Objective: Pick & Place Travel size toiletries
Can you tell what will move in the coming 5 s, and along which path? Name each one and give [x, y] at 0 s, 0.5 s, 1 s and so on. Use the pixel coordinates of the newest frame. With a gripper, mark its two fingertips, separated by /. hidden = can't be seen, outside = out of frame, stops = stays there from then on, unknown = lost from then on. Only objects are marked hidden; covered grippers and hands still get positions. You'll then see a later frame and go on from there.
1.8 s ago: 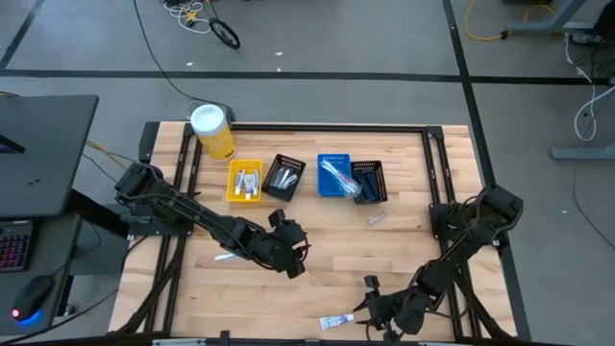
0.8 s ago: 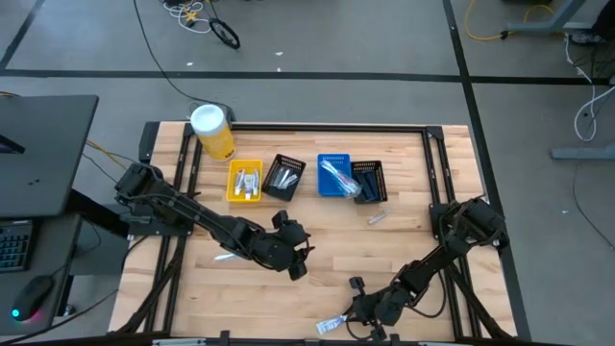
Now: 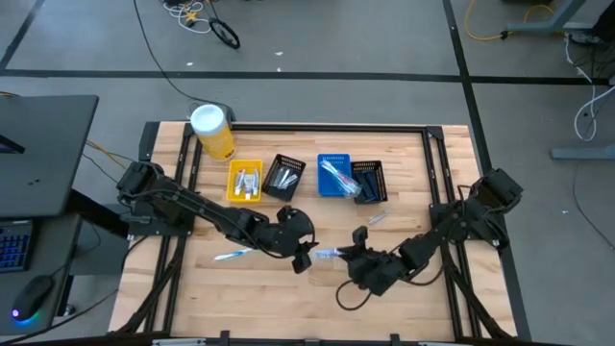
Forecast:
small white toothpaste tube: [326, 254] [324, 225] [317, 220] [313, 218] [308, 216] hidden hidden hidden hidden hidden hidden
robot's left gripper: [314, 232]/[318, 243] [316, 218]/[320, 230] [311, 211]/[313, 222] [308, 217]/[308, 225] [306, 221]/[306, 223] [278, 204]/[278, 206] [241, 182]/[243, 183] [241, 183]/[246, 186] [253, 169]/[260, 174] [271, 173]/[278, 179] [272, 173]/[278, 179]
robot's right gripper: [338, 253]/[338, 250] [333, 226]/[333, 223] [328, 221]/[328, 218] [323, 225]/[323, 221] [321, 226]/[322, 220] [333, 222]/[335, 212] [331, 226]/[333, 216] [330, 232]/[330, 222] [331, 232]/[331, 221] [377, 229]/[374, 219] [377, 222]/[375, 212]

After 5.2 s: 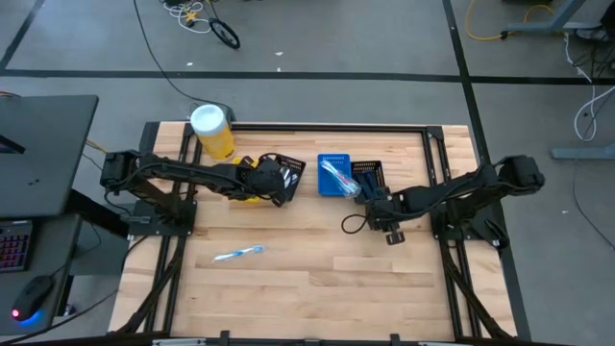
robot's left gripper: [272, 173]/[279, 179] [279, 176]/[285, 181] [314, 198]/[316, 207] [317, 200]/[319, 209] [321, 200]/[322, 210] [326, 204]/[327, 212] [326, 207]/[327, 210] [322, 202]/[322, 204] [291, 171]/[293, 172] [279, 169]/[282, 171] [280, 176]/[287, 183]
robot's right gripper: [379, 223]/[377, 215] [374, 223]/[374, 221] [331, 216]/[331, 215] [327, 213]/[327, 212] [325, 212]/[325, 210] [326, 212]/[326, 210] [326, 212]/[326, 210] [329, 211]/[329, 203] [337, 213]/[338, 206] stops

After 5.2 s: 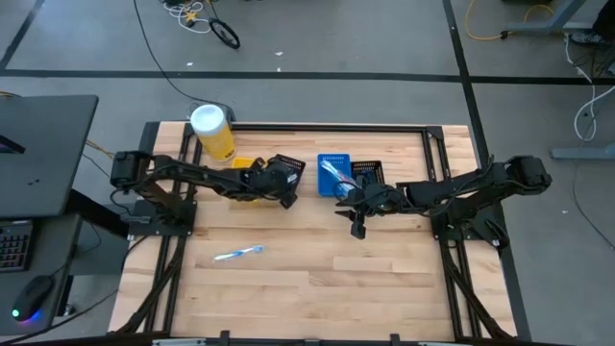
blue and white wrapped toothbrush: [239, 253] [239, 253] [239, 253] [241, 252] [264, 242] [296, 223] [303, 206] [305, 205] [306, 204] [309, 200] [326, 186]
robot's left gripper: [283, 174]/[291, 183] [285, 224]/[288, 235] [257, 241]/[261, 252] [253, 245]/[255, 254] [273, 235]/[274, 236] [314, 215]/[315, 217] [324, 202]/[324, 204] [325, 201]/[325, 204] [325, 202]/[325, 205] [321, 200]/[322, 203] [319, 195]/[320, 200]
robot's right gripper: [335, 212]/[336, 205] [335, 212]/[336, 205] [335, 212]/[336, 205] [335, 212]/[336, 205] [332, 211]/[333, 204] [329, 217]/[329, 207] [322, 215]/[321, 201] [312, 212]/[311, 200] [312, 208]/[312, 205] [313, 204]/[313, 201] [327, 183]/[328, 180]

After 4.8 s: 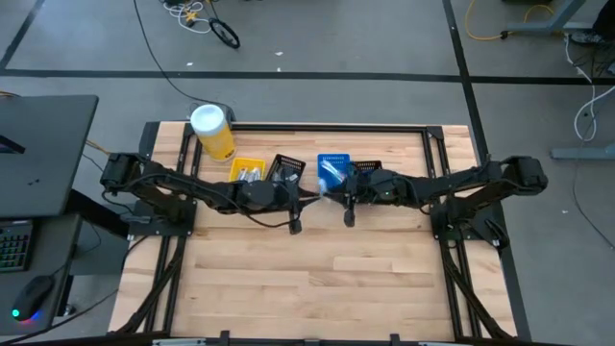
blue and white wrapped toothbrush: [320, 195] [335, 173] [346, 168] [345, 170] [343, 175] [347, 171] [346, 173] [344, 177] stops
robot's left gripper: [319, 196]/[320, 199] [318, 195]/[320, 203] [317, 196]/[319, 203] [317, 196]/[319, 203] [317, 198]/[319, 206] [315, 200]/[317, 207] [315, 200]/[316, 207] [315, 200]/[316, 207] [315, 200]/[316, 207] [311, 193]/[312, 195] [257, 163]/[257, 164]
robot's right gripper: [322, 194]/[323, 191] [336, 172]/[338, 170] [348, 172]/[350, 169] [346, 189]/[347, 188] [341, 181]/[343, 181] [343, 170]/[345, 168] [341, 173]/[344, 169] [349, 184]/[352, 180] [345, 180]/[347, 175] [355, 162]/[356, 159] [387, 181]/[387, 181]

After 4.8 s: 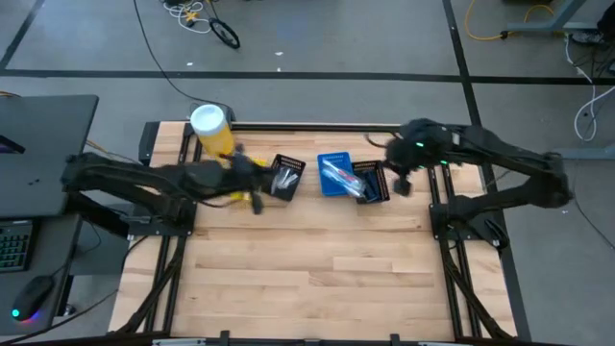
robot's left gripper: [286, 172]/[286, 172] [239, 178]/[239, 178] [228, 182]/[228, 183] [238, 192]/[238, 193] stops
robot's right gripper: [379, 163]/[379, 163] [389, 178]/[389, 178] [394, 188]/[394, 188] [389, 192]/[389, 192] [384, 194]/[384, 194] stops

